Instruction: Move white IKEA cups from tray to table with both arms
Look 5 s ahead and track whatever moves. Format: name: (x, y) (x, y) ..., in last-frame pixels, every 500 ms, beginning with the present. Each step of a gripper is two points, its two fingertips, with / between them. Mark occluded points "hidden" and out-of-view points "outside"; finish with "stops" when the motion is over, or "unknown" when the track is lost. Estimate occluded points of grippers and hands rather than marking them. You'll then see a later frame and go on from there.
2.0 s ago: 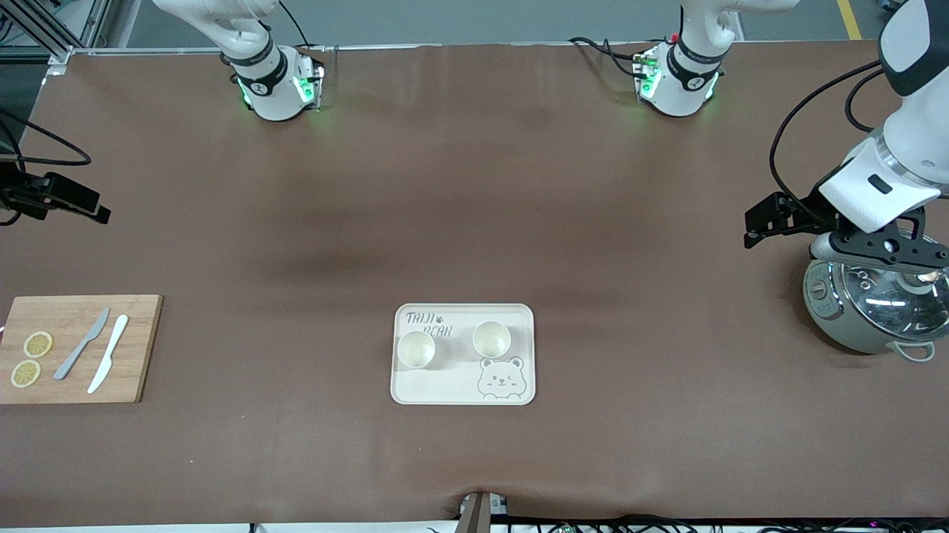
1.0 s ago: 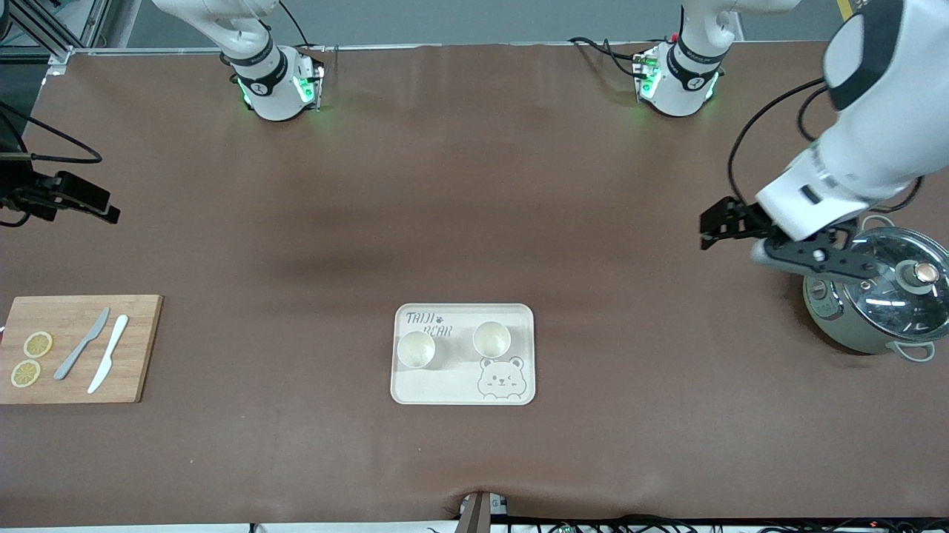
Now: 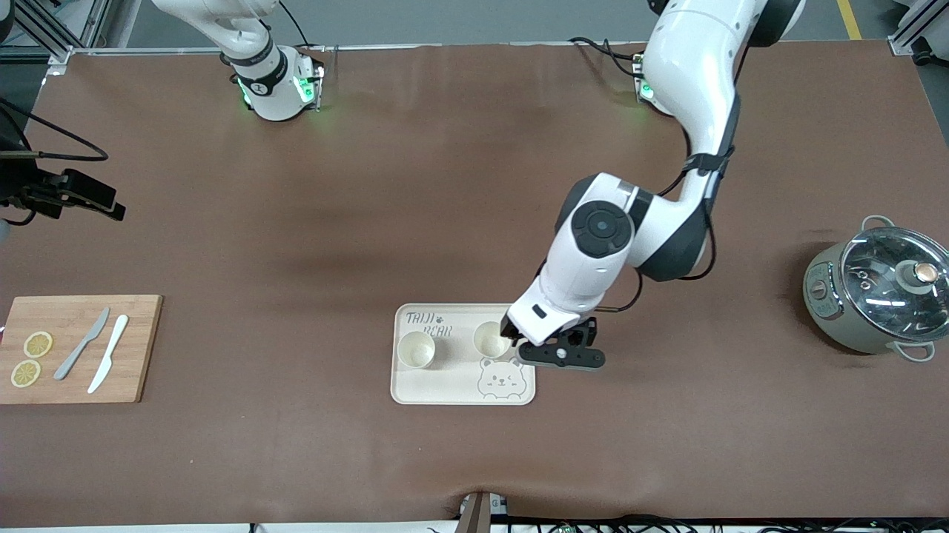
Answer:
white cup: (492, 339) (492, 339) (492, 339) (492, 339) (492, 339) (494, 343) (544, 329) (620, 295) (675, 274) (686, 277) (685, 281)
robot's left gripper: (514, 342)/(563, 348) (502, 351)/(547, 356) (492, 344)/(534, 348) (489, 342)/(530, 345) (501, 345)/(515, 346) (507, 354)/(509, 354) (561, 334)/(563, 334) (636, 303)/(638, 303) (695, 282)/(696, 282) stops
robot's right gripper: (64, 213)/(121, 215) (68, 206)/(125, 208) (70, 203)/(127, 205) (70, 203)/(126, 205) (84, 215)/(139, 217) (114, 249)/(167, 250) (166, 267)/(215, 272) (225, 287)/(271, 294) (278, 303)/(321, 312) (328, 315)/(370, 323) (353, 324)/(393, 330)

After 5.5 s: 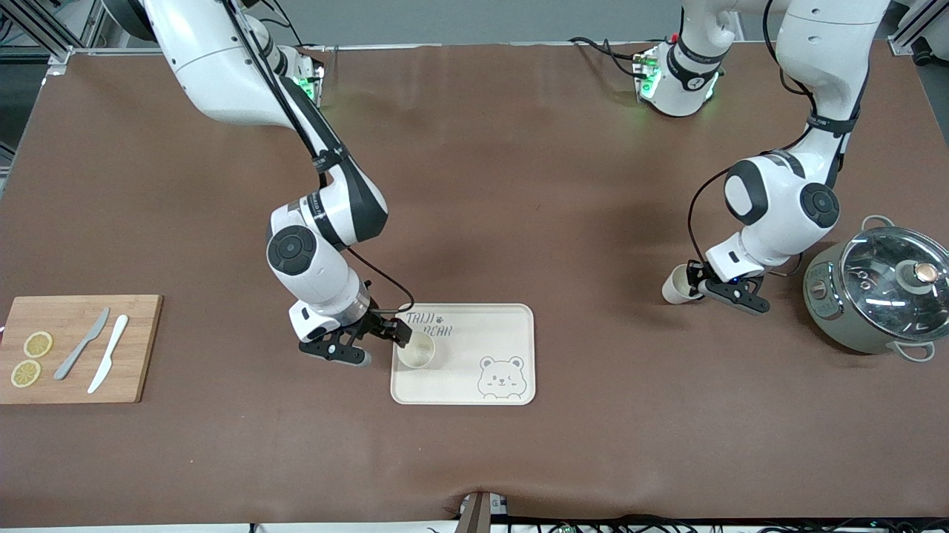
white cup: (417, 349) (417, 349) (417, 349) (417, 349) (417, 349) (417, 352) (369, 376) (308, 389) (250, 388) (215, 379) (208, 374)
robot's left gripper: (692, 294)/(698, 296) (686, 294)/(719, 309) (698, 303)/(743, 314) (664, 339)/(710, 341) (712, 305)/(766, 306) (770, 257)/(828, 263) (802, 233)/(869, 241) (803, 229)/(873, 241) (794, 235)/(863, 245) (787, 236)/(855, 244) (786, 241)/(853, 248)
robot's right gripper: (363, 336)/(403, 343) (371, 344)/(410, 351) (381, 344)/(416, 349) (390, 347)/(408, 350) (399, 348)/(405, 349) (403, 352)/(404, 352) (353, 374)/(355, 374) (288, 392)/(289, 392) (225, 392)/(226, 392) (192, 380)/(194, 380) (193, 376)/(194, 376)

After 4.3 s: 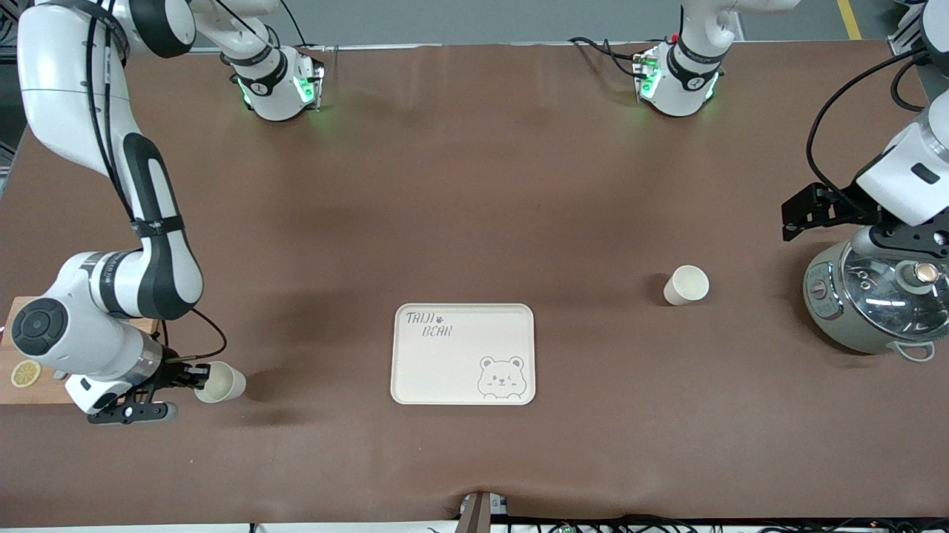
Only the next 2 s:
robot's left gripper: (787, 236)/(855, 244) (785, 237)/(853, 245) (779, 249)/(846, 257) (763, 261)/(827, 270) (758, 277)/(822, 286)
robot's right gripper: (199, 385)/(200, 385) (186, 377)/(187, 377) (194, 375)/(204, 374) (162, 373)/(203, 370) (116, 350)/(164, 346)

